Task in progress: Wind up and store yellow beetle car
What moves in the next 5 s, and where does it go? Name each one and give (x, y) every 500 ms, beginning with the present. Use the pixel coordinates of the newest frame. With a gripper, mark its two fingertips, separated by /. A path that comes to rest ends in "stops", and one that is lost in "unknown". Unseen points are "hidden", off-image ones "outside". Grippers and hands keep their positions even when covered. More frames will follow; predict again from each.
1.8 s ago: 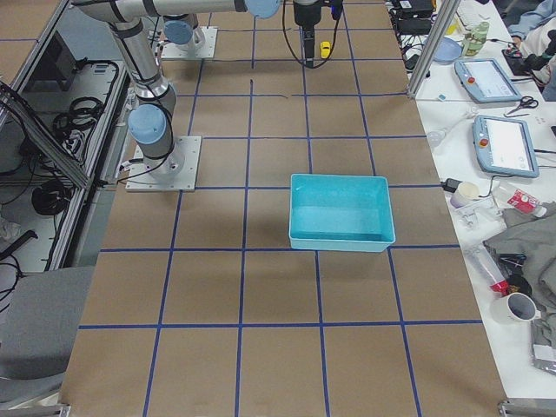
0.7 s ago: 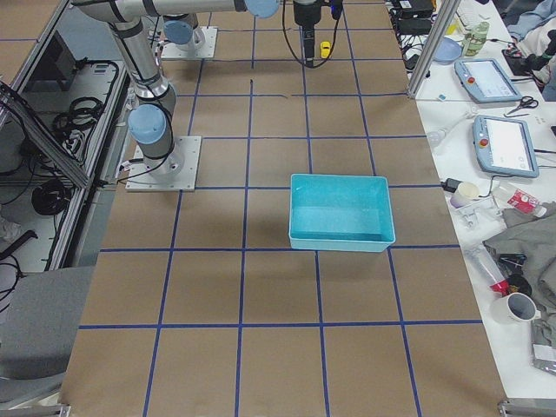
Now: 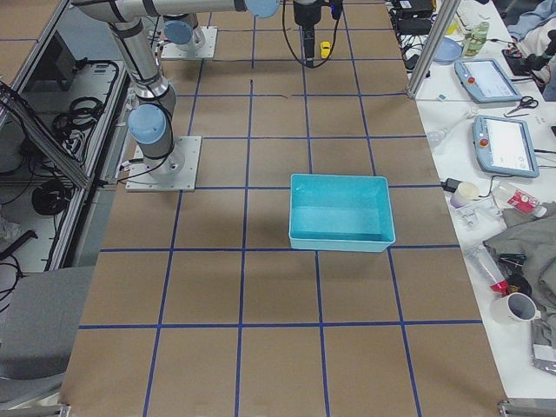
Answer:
robot's left gripper: outside outside outside outside outside outside (309, 2)/(324, 8) (310, 21)/(328, 23) (317, 36)/(334, 35) (318, 45)/(336, 43) (317, 49)/(335, 48)

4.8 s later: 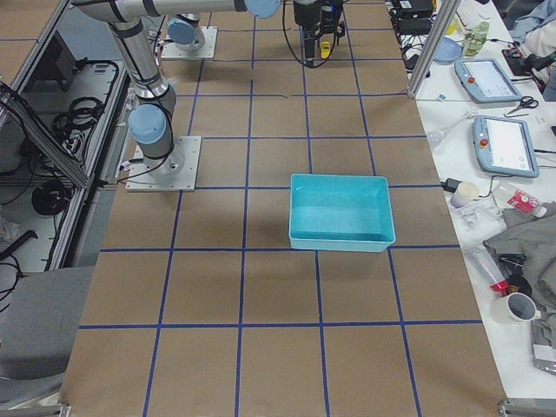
yellow beetle toy car: (325, 49) (326, 48) (327, 47) (330, 51) (331, 57) (329, 61) (331, 59) (332, 57) (333, 51) (332, 45) (331, 39)
robot's left gripper: (318, 48)/(335, 47) (317, 50)/(334, 49) (322, 51)/(330, 51) (325, 51)/(334, 50) (326, 61)/(335, 60) (324, 65)/(333, 65) (326, 63)/(335, 63) (327, 59)/(335, 58) (327, 52)/(335, 52) (325, 48)/(333, 47) (325, 42)/(333, 42)

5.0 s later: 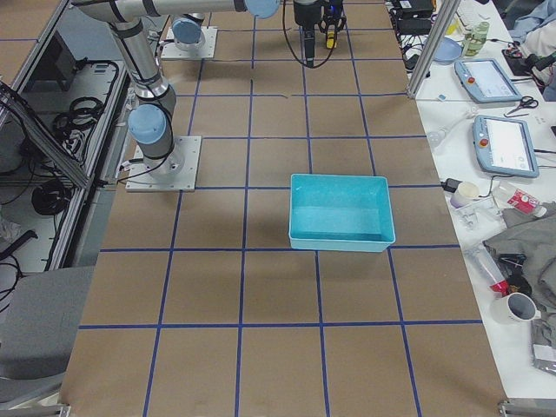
yellow beetle toy car: (331, 39) (332, 44) (332, 48) (336, 67) (347, 134) (356, 161) (360, 171) stops
robot's left gripper: (325, 43)/(333, 42) (324, 40)/(332, 39) (324, 39)/(333, 38) (324, 34)/(339, 31) (325, 10)/(340, 14) outside/(336, 1) outside outside outside outside outside
robot's right gripper: (309, 50)/(310, 67) (309, 50)/(310, 67) (309, 50)/(310, 67) (309, 50)/(310, 67) (309, 50)/(310, 67) (309, 50)/(310, 67) (307, 52)/(312, 68) (315, 70)/(330, 84) (342, 113)/(364, 124) (353, 146)/(377, 152) (349, 161)/(372, 164)

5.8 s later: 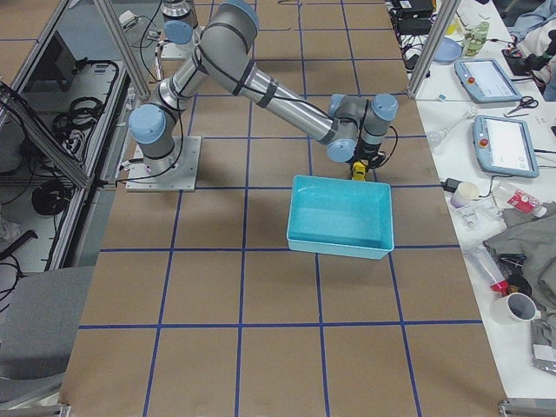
yellow beetle toy car: (360, 171) (360, 167) (360, 161) (356, 184) (351, 214) (348, 220) stops
robot's right gripper: (350, 168)/(367, 170) (356, 158)/(368, 160) (355, 151)/(368, 154) (352, 194)/(366, 195) (345, 211)/(358, 212) (340, 212)/(355, 214) (331, 172)/(358, 178) (323, 94)/(346, 105) (319, 61)/(336, 74) (323, 55)/(331, 72) (322, 59)/(328, 76)

